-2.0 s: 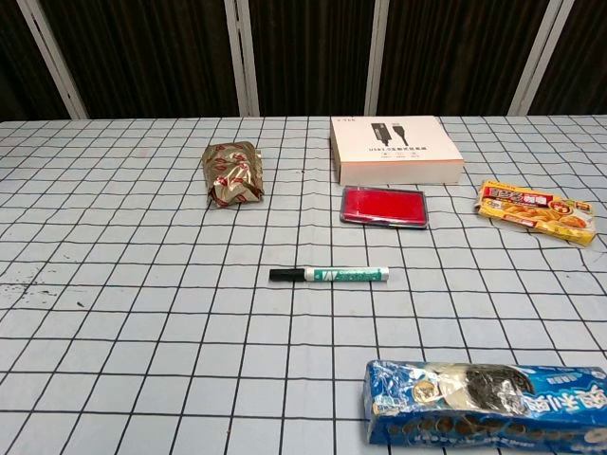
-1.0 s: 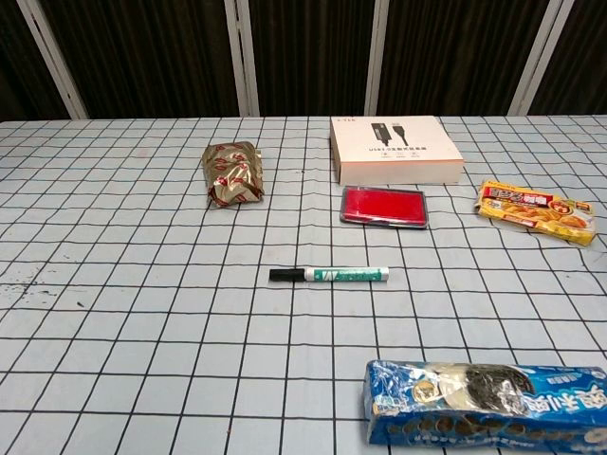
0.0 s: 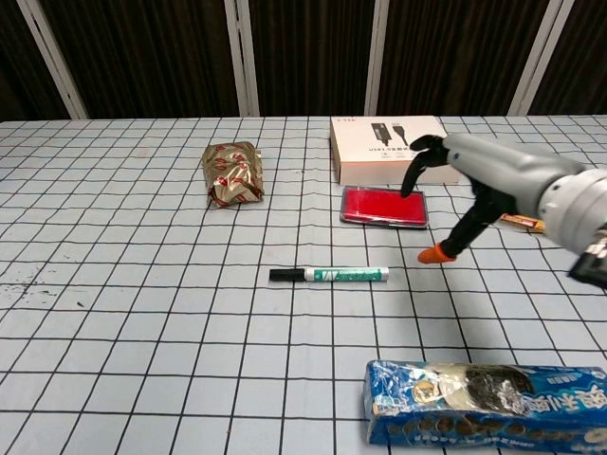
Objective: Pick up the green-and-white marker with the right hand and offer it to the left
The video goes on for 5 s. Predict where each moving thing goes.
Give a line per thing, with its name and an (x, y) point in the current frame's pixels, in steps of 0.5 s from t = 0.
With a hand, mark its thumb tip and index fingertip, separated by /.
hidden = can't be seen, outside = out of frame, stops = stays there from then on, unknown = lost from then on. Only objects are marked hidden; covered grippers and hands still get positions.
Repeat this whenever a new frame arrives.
green-and-white marker: (341, 275) (341, 275) (341, 275) (341, 275) (341, 275) (342, 275) (343, 275) (341, 276) (341, 276) (334, 271) (342, 225)
black marker cap: (287, 275) (287, 275) (287, 275) (287, 275) (287, 275) (288, 276) (288, 280) (286, 279) (285, 279) (277, 275) (280, 224)
right robot hand: (421, 258)/(404, 194) (345, 277)/(338, 240) (331, 276)/(327, 252) (347, 269)/(344, 251) (358, 271)/(353, 253) (358, 278)/(353, 260) (358, 281)/(354, 264) (354, 282)/(353, 265) (354, 283)/(353, 266) (347, 277)/(345, 261) (357, 232)/(356, 216)

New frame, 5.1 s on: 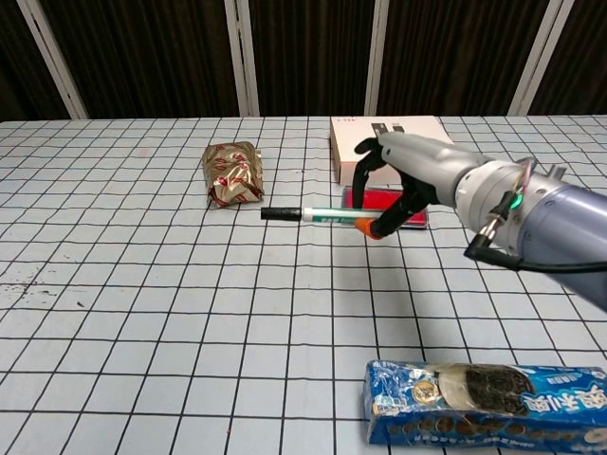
green-and-white marker: (343, 216) (322, 162) (293, 144) (296, 143) (289, 145) (290, 142) (292, 143) (294, 143) (294, 142) (313, 163) (344, 203)
black marker cap: (281, 214) (248, 163) (212, 142) (216, 140) (208, 140) (210, 136) (211, 139) (213, 140) (209, 137) (167, 134) (112, 148)
left robot hand: outside (101, 177)/(130, 85) (181, 183)/(203, 106) (172, 170)/(186, 107) (184, 167)/(190, 121) (199, 164)/(203, 123) (203, 157)/(204, 126) (208, 154)/(206, 128) (205, 151)/(202, 126) (164, 149)/(158, 122) (110, 163)/(103, 136)
right robot hand: (358, 223)/(358, 207) (339, 170)/(339, 151) (310, 153)/(312, 133) (313, 151)/(315, 132) (305, 153)/(308, 134) (307, 150)/(311, 131) (309, 151)/(312, 133) (311, 151)/(314, 132) (314, 149)/(317, 131) (335, 171)/(338, 154) (367, 210)/(367, 194)

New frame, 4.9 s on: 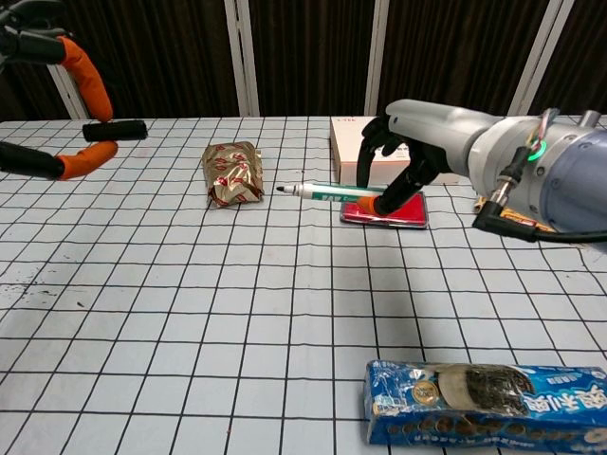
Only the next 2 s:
green-and-white marker: (337, 194) (371, 236) (374, 249) (380, 261) (400, 274)
black marker cap: (115, 131) (101, 215) (144, 267) stops
left robot hand: (114, 147)/(105, 118) (97, 226)/(94, 204) (182, 267)/(192, 246) (170, 231)/(191, 155) (123, 202)/(148, 120)
right robot hand: (360, 202)/(361, 186) (392, 244)/(392, 227) (394, 256)/(394, 241) (397, 262)/(394, 249) (409, 254)/(395, 250)

